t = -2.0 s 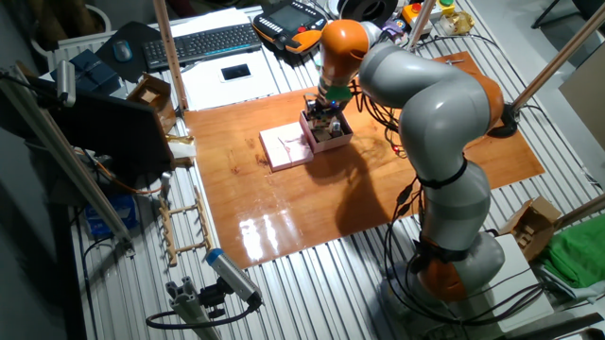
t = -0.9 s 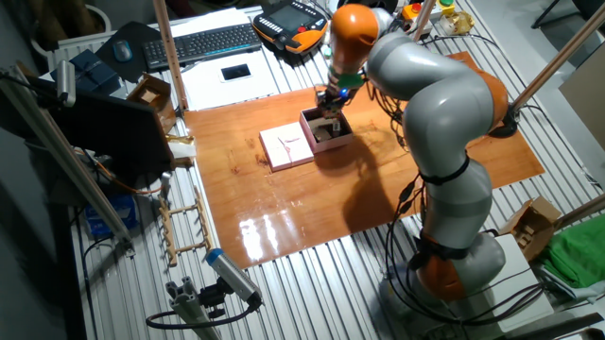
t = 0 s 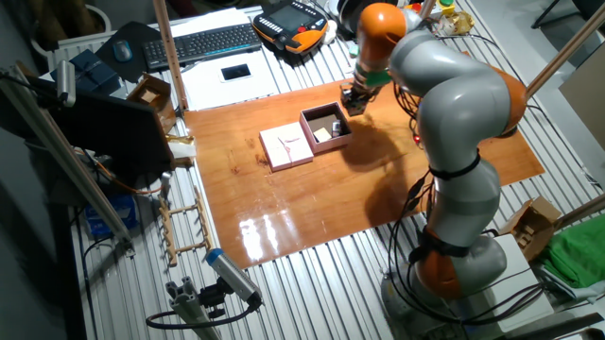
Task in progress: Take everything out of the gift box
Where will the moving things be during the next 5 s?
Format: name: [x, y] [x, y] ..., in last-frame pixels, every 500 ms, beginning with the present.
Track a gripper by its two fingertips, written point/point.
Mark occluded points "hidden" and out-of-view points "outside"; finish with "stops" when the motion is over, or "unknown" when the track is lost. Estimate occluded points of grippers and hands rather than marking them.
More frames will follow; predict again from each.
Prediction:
robot gripper: [346, 107]/[363, 103] [351, 108]/[367, 106] [351, 109]/[367, 108] [349, 110]/[365, 111] [348, 112]/[364, 113] [348, 112]/[364, 114] [346, 112]/[366, 115] [343, 109]/[364, 109] [341, 105]/[363, 104] [337, 102]/[361, 99] [331, 108]/[354, 106]

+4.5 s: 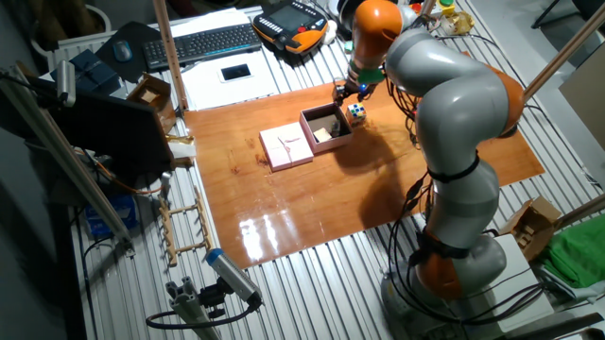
robot gripper: [337, 102]/[361, 99] [331, 108]/[354, 106] [325, 113]/[347, 113] [324, 119]/[346, 119] [324, 124]/[346, 124] [324, 126]/[346, 127] stops

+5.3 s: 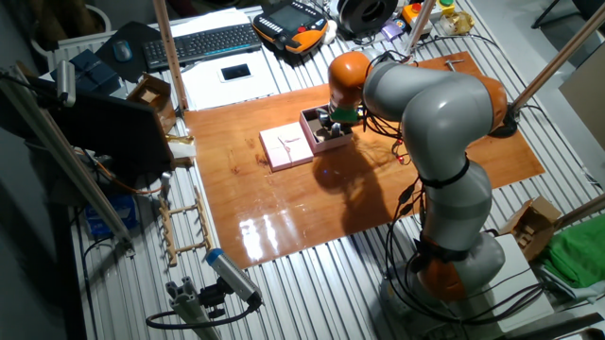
small white carton: [337, 129] [337, 129] [337, 129] [341, 125] [347, 120] [353, 116] [360, 116] [363, 121] [365, 124] [367, 128] [368, 130]
robot gripper: [326, 127]/[347, 130] [330, 129]/[343, 130] [331, 127]/[341, 129] [335, 123]/[346, 123] [341, 118]/[352, 118] [347, 113]/[358, 113] [354, 112]/[365, 113] [358, 116]/[367, 118] [360, 120]/[370, 122] [362, 123]/[371, 125] [363, 125]/[373, 127]

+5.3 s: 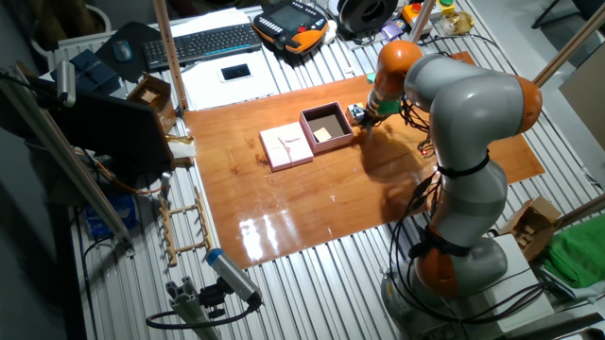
robot gripper: [364, 126]/[373, 127] [359, 124]/[377, 128] [354, 118]/[372, 123] [349, 113]/[366, 118] [341, 111]/[358, 116] [330, 116]/[346, 121] [319, 120]/[334, 127] [316, 127]/[331, 133] [315, 129]/[331, 135] stops

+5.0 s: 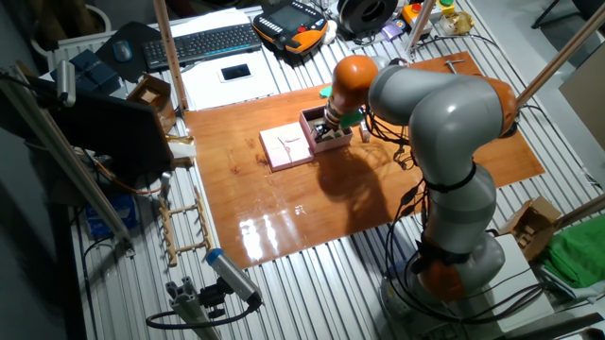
wooden block: [322, 136] [322, 136] [322, 136] [322, 136] [324, 137] [326, 136] [334, 127] [346, 117] [358, 112] [364, 109] [366, 109]
robot gripper: [316, 133]/[331, 139] [315, 134]/[330, 140] [315, 136]/[330, 141] [316, 136]/[330, 141] [316, 135]/[331, 140] [318, 133]/[333, 138] [327, 123]/[341, 128] [339, 115]/[353, 119] [350, 109]/[364, 113] [356, 106]/[371, 110] [358, 106]/[373, 109]

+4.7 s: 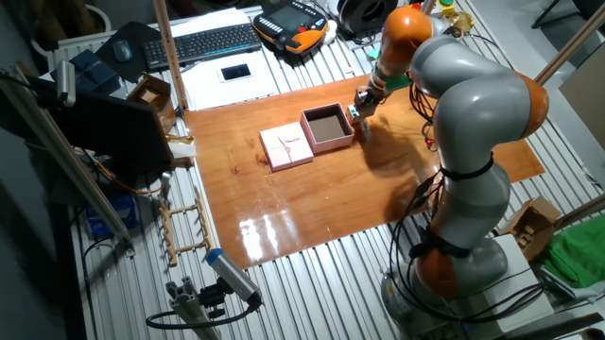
wooden block: [366, 109] [366, 109] [375, 107] [382, 108] [383, 111] [382, 114] stops
robot gripper: [358, 106]/[373, 109] [358, 106]/[373, 109] [367, 104]/[382, 107] [374, 105]/[389, 107] [375, 109]/[390, 110] [374, 111]/[389, 113] [374, 113]/[388, 115] [373, 114]/[388, 116] [372, 112]/[389, 114] [372, 110]/[390, 113] [372, 104]/[391, 106]

